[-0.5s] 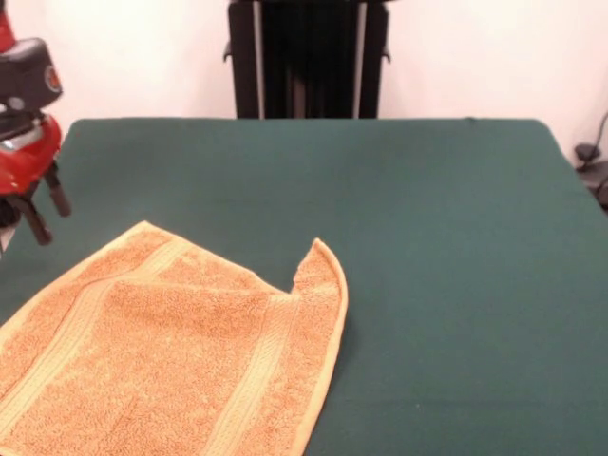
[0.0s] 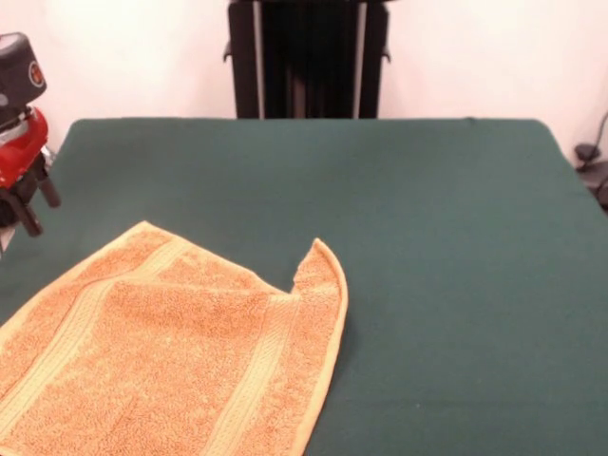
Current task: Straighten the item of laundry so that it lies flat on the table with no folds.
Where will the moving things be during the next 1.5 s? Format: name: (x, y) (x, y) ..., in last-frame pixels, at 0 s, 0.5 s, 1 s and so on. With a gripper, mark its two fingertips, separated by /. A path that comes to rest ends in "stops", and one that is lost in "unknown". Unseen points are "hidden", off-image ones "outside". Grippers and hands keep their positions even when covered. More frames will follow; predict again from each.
gripper: (35, 248)/(49, 226) (75, 252)/(89, 229) (121, 266)/(134, 244) (153, 295)/(166, 274)

